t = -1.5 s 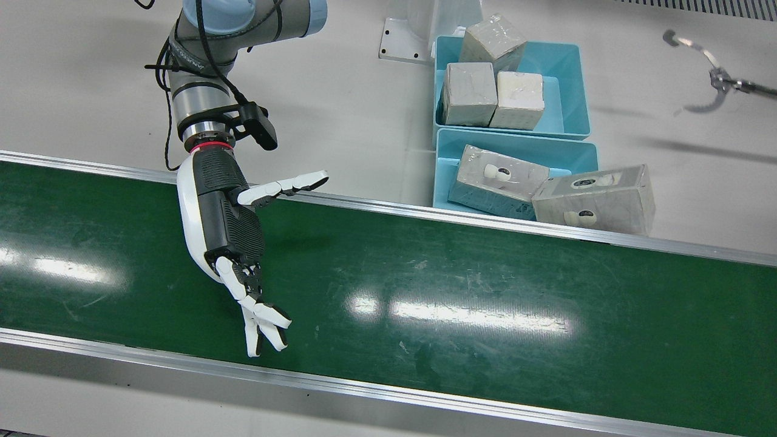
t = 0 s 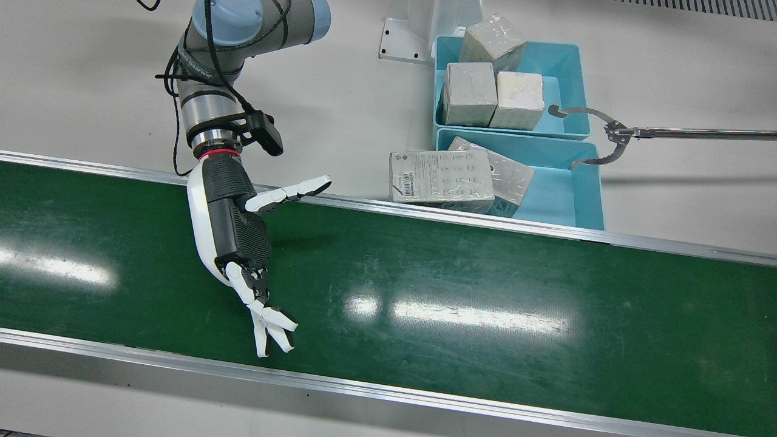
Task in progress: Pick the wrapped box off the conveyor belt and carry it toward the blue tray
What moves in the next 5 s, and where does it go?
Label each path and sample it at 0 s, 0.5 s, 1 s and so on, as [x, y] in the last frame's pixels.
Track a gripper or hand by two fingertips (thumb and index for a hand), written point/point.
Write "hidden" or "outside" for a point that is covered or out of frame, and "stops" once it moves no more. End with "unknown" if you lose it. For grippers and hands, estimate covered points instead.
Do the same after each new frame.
large plastic-wrapped box: hidden [767, 352] [749, 345] [731, 338] [707, 331] [675, 325] [642, 319] [599, 313] [556, 306] [514, 300] [477, 295]
wrapped white box with printed label: [442, 181] [443, 180] [500, 140] [556, 101] [578, 74] [557, 62] [538, 52] stops
wrapped white box with camera picture: [487, 177] [487, 177] [487, 177] [487, 177] [487, 177] [487, 177] [487, 177] [487, 177] [487, 177] [501, 164] [543, 126]
metal reacher claw: [554, 109]/[574, 164] [502, 133]/[517, 200] [538, 87]/[553, 150] [574, 41]/[590, 101] [582, 15]/[595, 71] [557, 14]/[561, 63] [536, 19]/[534, 63] [553, 85]/[574, 142] [509, 122]/[516, 170] [489, 130]/[487, 172] [528, 86]/[534, 131]
five-fingered robot hand: [330, 182]/[296, 327] [336, 186]/[305, 325] [336, 185]/[305, 325] [336, 185]/[306, 324] [338, 180]/[308, 321] [342, 171]/[314, 315] [345, 164]/[317, 311] [339, 181]/[295, 323] [335, 186]/[291, 318] stops

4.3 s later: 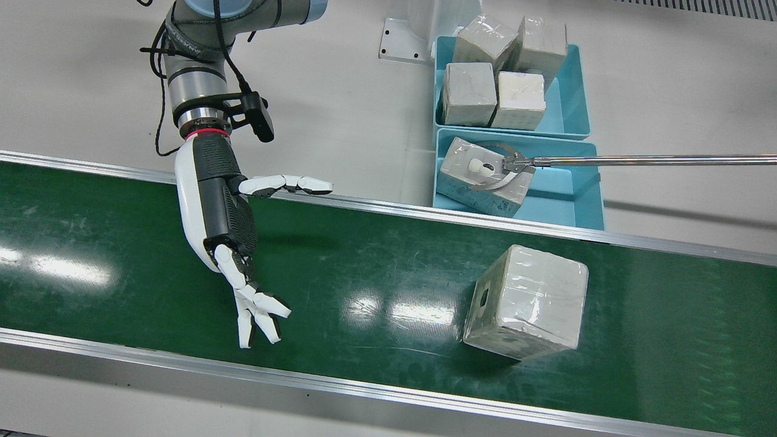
large plastic-wrapped box: [527, 302] [490, 297] [452, 291] [414, 285] [369, 279] [324, 274] [286, 266] [315, 236] [345, 206] [409, 175] [487, 145]
wrapped white box with camera picture: [487, 177] [529, 139] [571, 100] [611, 64] [594, 76] [577, 89] [562, 101] stops
metal reacher claw: [476, 144]/[471, 186] [515, 101]/[518, 145] [554, 57]/[565, 104] [591, 15]/[610, 65] [588, 30]/[603, 80] [584, 46]/[596, 95] [581, 59]/[588, 108] [574, 49]/[576, 92] [567, 39]/[564, 77] [562, 34]/[564, 75] [557, 30]/[569, 78]
five-fingered robot hand: [331, 188]/[290, 313] [330, 185]/[291, 319] [329, 182]/[291, 324] [328, 179]/[291, 329] [324, 191]/[284, 331] [320, 204]/[276, 332] [319, 212]/[272, 331] [342, 182]/[296, 302] [365, 153]/[321, 274] [425, 125]/[389, 235] [499, 98]/[474, 194]

